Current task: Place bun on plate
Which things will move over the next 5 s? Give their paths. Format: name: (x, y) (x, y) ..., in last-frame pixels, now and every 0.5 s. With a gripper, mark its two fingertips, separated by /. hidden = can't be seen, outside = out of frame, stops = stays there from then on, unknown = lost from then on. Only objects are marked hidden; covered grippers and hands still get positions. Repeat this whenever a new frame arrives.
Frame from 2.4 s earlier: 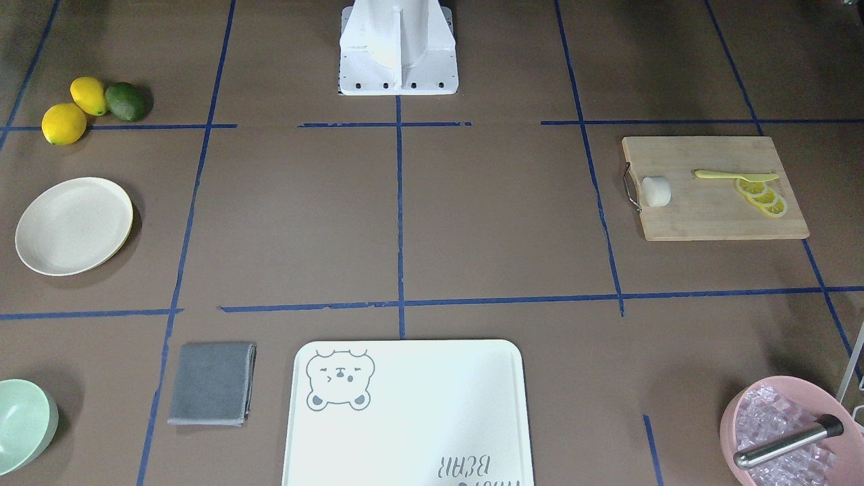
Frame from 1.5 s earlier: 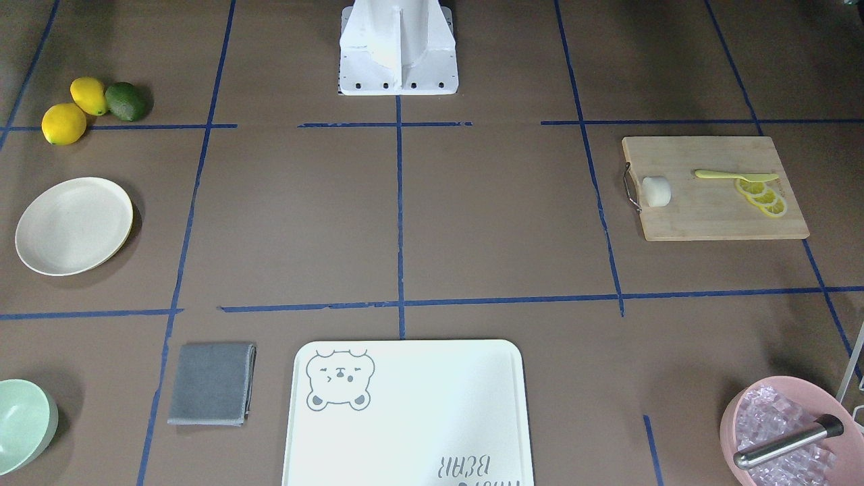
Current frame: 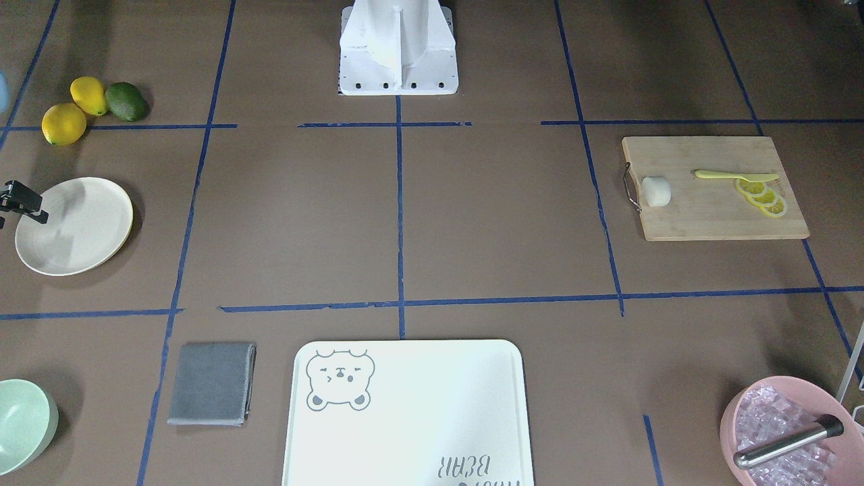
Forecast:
round white plate: (74, 225) (82, 224) (89, 223) (170, 232) (272, 245) (359, 232) (405, 222) stops
robot's right gripper: (50, 220)/(9, 225) (42, 224)/(25, 226) (39, 226)/(37, 226) (74, 240)/(72, 241) (212, 250)/(210, 250) (335, 227)/(333, 227) (361, 215)/(359, 215) (360, 225)/(335, 225) (254, 270)/(205, 269) (27, 285)/outside outside

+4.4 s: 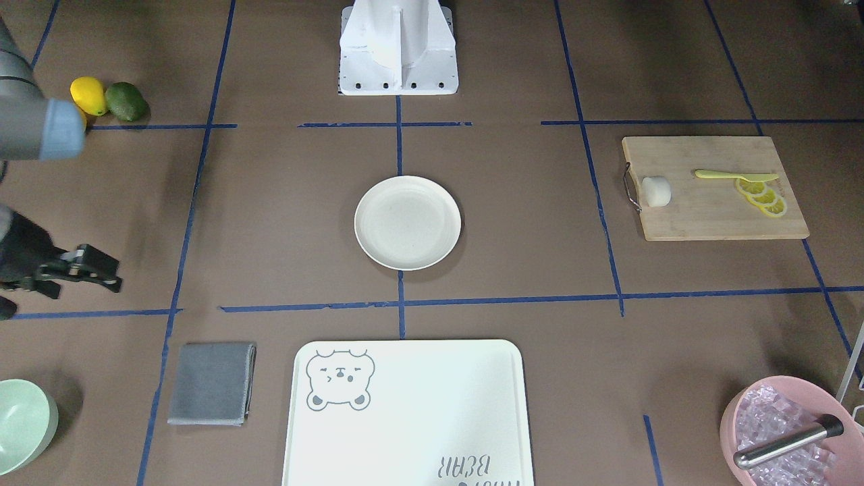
small white bun: (656, 192) (656, 192) (656, 192) (656, 192) (656, 192) (655, 192) (653, 192) (577, 194) (491, 196) (406, 198) (396, 204)
robot's left gripper: outside outside outside/(840, 152) (783, 189)/(730, 179) (708, 184)/(661, 180) (699, 179)/(661, 178) (677, 179)/(668, 179) (631, 191)/(623, 191) (513, 201)/(502, 201) (412, 190)/(399, 191) (407, 197)/(395, 198)
robot's right gripper: (54, 288)/outside outside outside outside outside stops

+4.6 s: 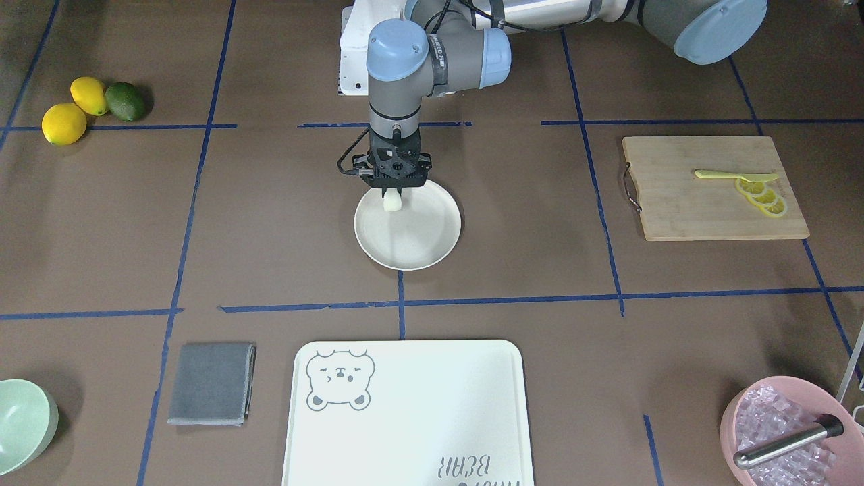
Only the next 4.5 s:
small white bun: (391, 198) (397, 205) (402, 212) stops
robot's left gripper: (406, 189)/(394, 190) (409, 199)/(396, 200) (429, 204)/(397, 206) (466, 203)/(416, 202) (659, 206)/(604, 192) outside/(823, 161) outside stops

